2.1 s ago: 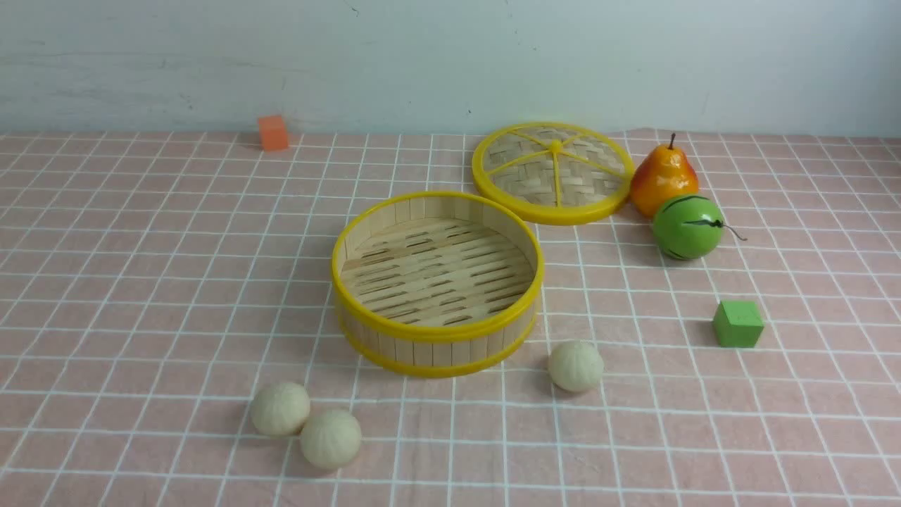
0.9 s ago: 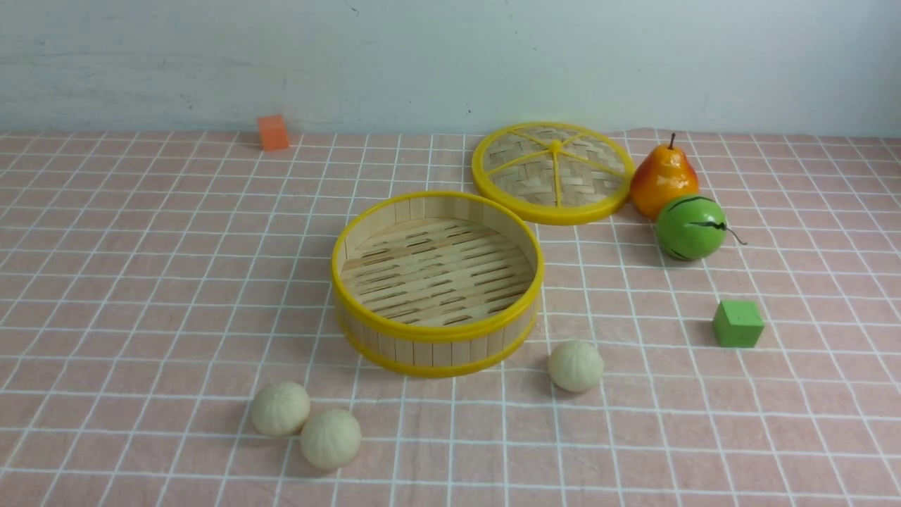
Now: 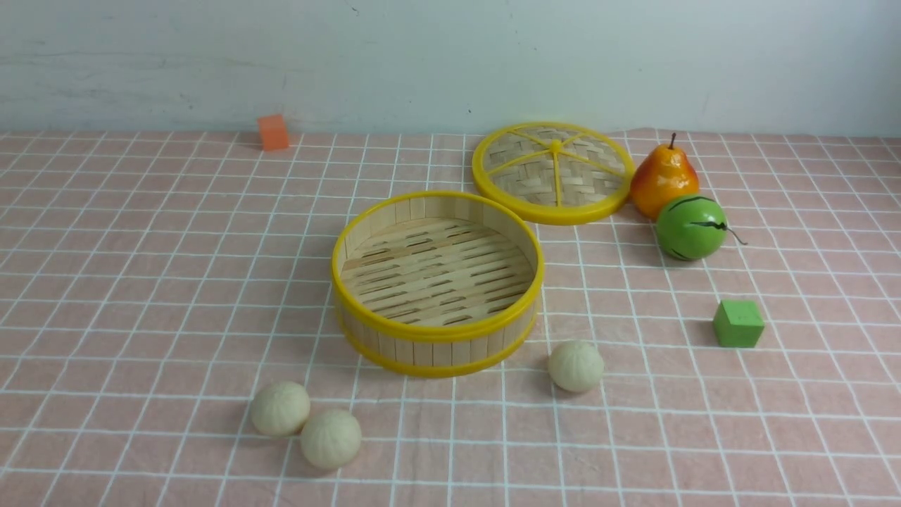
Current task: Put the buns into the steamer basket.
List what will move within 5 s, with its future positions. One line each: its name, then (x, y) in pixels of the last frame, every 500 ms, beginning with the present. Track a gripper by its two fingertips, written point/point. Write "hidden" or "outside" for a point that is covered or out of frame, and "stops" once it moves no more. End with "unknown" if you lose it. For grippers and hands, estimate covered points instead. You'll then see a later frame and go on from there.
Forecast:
white bun: (280, 408) (280, 408) (280, 408) (280, 408) (281, 408) (281, 407) (300, 385) (340, 336) (380, 288) (384, 282) (384, 282)
robot's left gripper: outside outside/(53, 506) outside (15, 331)/(15, 331) (211, 377)/(252, 384) (266, 403)/(311, 410) (305, 325)/(306, 325) (392, 253)/(400, 255) (361, 257)/(415, 267) (271, 142)/(347, 151) (251, 424)/(321, 433)
robot's right gripper: outside outside outside (900, 338)/outside (736, 452)/(737, 451) (736, 450)/(737, 449) (733, 446)/(734, 444) (725, 446)/(728, 444) (728, 454)/(732, 451) (716, 442)/(720, 438) (710, 438)/(716, 433)

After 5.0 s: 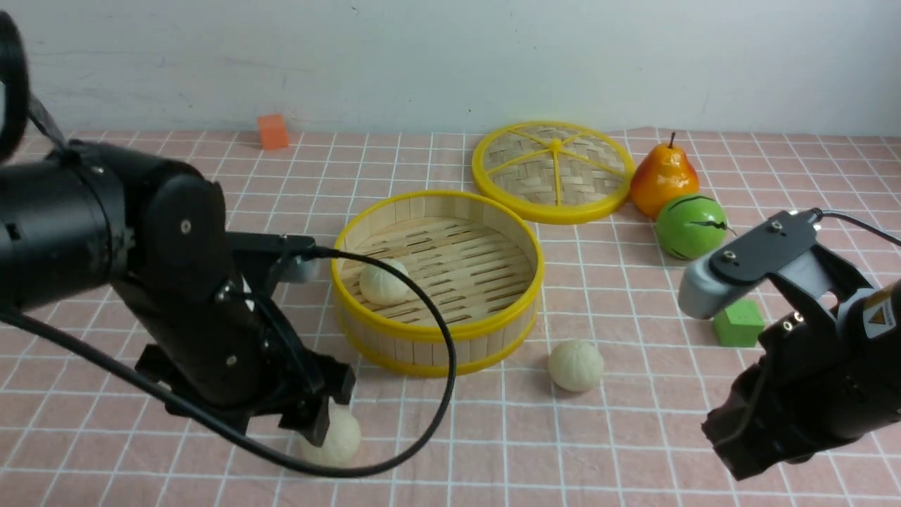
white bun: (331, 438) (331, 415) (368, 330) (419, 289) (421, 303) stops
white bun: (576, 365) (576, 365) (576, 365) (576, 365) (576, 365) (576, 365) (576, 366) (536, 281) (497, 242) (483, 280) (481, 280)
robot's left gripper: (249, 422)/(319, 432) (305, 435)/(347, 440) (382, 259)/(383, 260) (421, 304)/(446, 306) (386, 239)/(441, 246) (221, 28)/(234, 28) outside outside outside outside outside
robot's right gripper: (710, 438)/(716, 433) (711, 443)/(719, 436) (708, 438)/(716, 430) (707, 437)/(716, 429) (708, 379)/(719, 371) (610, 312)/(647, 293) (553, 365)/(598, 342) (585, 341)/(588, 339) (483, 234)/(489, 231) (473, 277)/(515, 252) (543, 128)/(569, 114)

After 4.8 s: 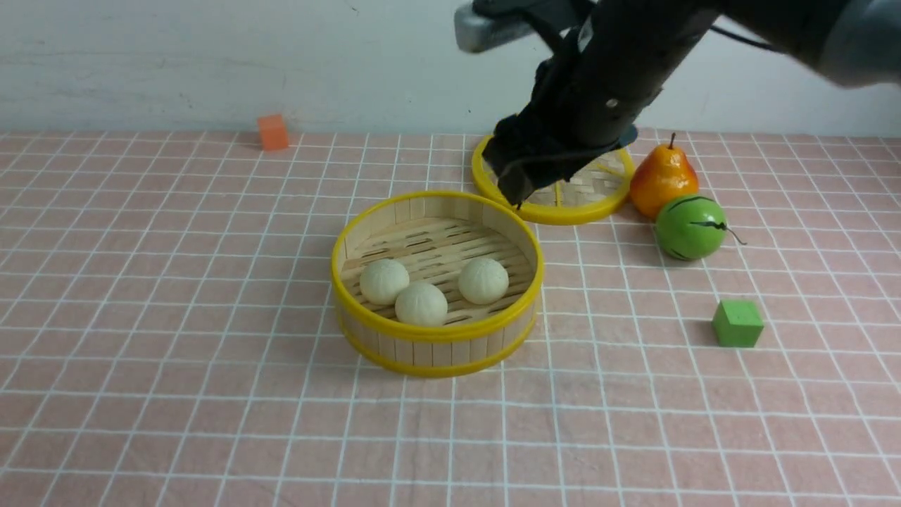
robot's right gripper: (505, 195)/(553, 172) (657, 143)/(657, 143) (894, 338)/(895, 337) outside outside outside outside stops

